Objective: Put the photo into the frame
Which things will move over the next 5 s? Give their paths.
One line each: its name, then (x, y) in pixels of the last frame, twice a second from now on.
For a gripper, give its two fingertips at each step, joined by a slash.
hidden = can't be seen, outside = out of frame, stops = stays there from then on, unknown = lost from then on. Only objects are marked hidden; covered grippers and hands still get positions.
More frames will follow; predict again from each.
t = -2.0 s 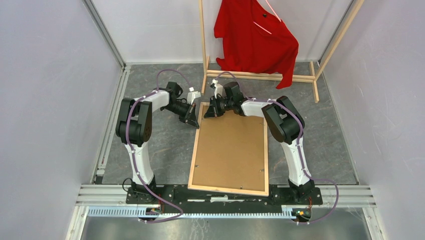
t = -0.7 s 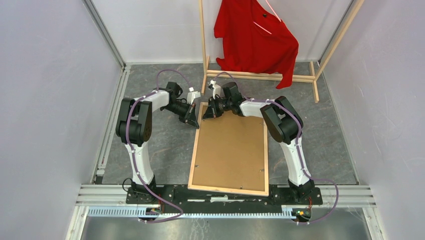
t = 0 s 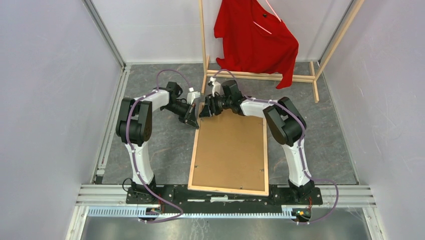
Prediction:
robot's left gripper: (198, 127)/(198, 127) (195, 127)/(195, 127) (195, 129)/(195, 129) (196, 129)/(196, 129) (197, 131)/(197, 131) (196, 135)/(196, 135) (197, 136)/(197, 136) (197, 136)/(197, 136) (197, 136)/(197, 136) (196, 134)/(196, 134) (198, 126)/(198, 126)
robot's right gripper: (200, 115)/(205, 113) (221, 114)/(228, 114) (219, 110)/(224, 110) (217, 107)/(221, 107) (216, 105)/(222, 105) (221, 115)/(227, 116) (223, 110)/(228, 112) (224, 109)/(225, 110) (218, 97)/(229, 93) (222, 105)/(228, 92) (225, 115)/(230, 104)

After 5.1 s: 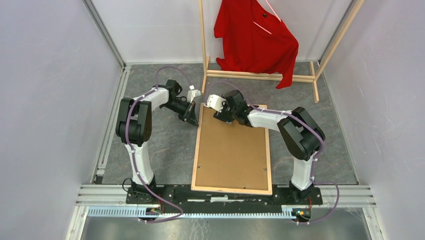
robot's left gripper: (199, 126)/(199, 126) (200, 129)/(200, 129) (200, 129)/(200, 129) (200, 130)/(200, 130) (200, 130)/(200, 130) (200, 130)/(200, 130) (200, 130)/(200, 130) (200, 129)/(200, 129) (180, 118)/(189, 122) (150, 111)/(163, 114) (139, 118)/(154, 120)
robot's right gripper: (225, 116)/(229, 104) (223, 112)/(227, 101) (223, 112)/(228, 101) (223, 109)/(229, 98) (224, 108)/(229, 98) (223, 107)/(228, 99) (223, 106)/(227, 99) (229, 103)/(237, 94) (220, 117)/(235, 108) (192, 131)/(208, 123) (194, 137)/(205, 133)

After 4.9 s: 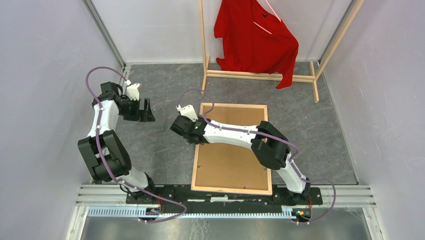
wooden picture frame with photo: (233, 147) (233, 147) (229, 145) (218, 139) (207, 134) (207, 128) (211, 121) (218, 120) (229, 124) (241, 128) (237, 130)
robot's left gripper: (140, 118)/(154, 119) (136, 117)/(151, 119) (135, 117)/(150, 120) (137, 115)/(151, 119) (148, 119)/(159, 124) (159, 108)/(171, 115) (178, 97)/(191, 104) (197, 90)/(209, 99) (201, 93)/(213, 101) (185, 99)/(197, 106) (175, 109)/(187, 115)
robot's right gripper: (192, 137)/(203, 132) (196, 140)/(204, 137) (196, 138)/(196, 138) (195, 140)/(195, 140) (179, 121)/(179, 121) (172, 110)/(172, 110) (185, 96)/(192, 99) (207, 96)/(217, 97) (247, 96)/(251, 95) (259, 108)/(264, 109) (259, 124)/(264, 126)

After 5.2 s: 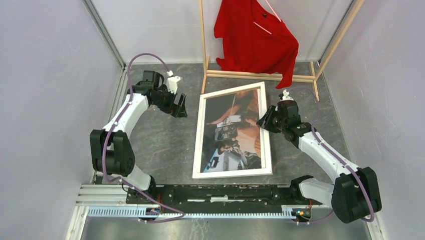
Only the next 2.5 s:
robot's left gripper: (174, 109)/(186, 115) (172, 109)/(185, 115) (169, 110)/(182, 115) (159, 121)/(173, 125) (155, 116)/(171, 118) (156, 113)/(171, 116)
robot's right gripper: (259, 123)/(264, 124) (257, 127)/(261, 129) (256, 131)/(272, 134) (284, 120)/(302, 125) (299, 128)/(318, 135) (291, 117)/(310, 120)

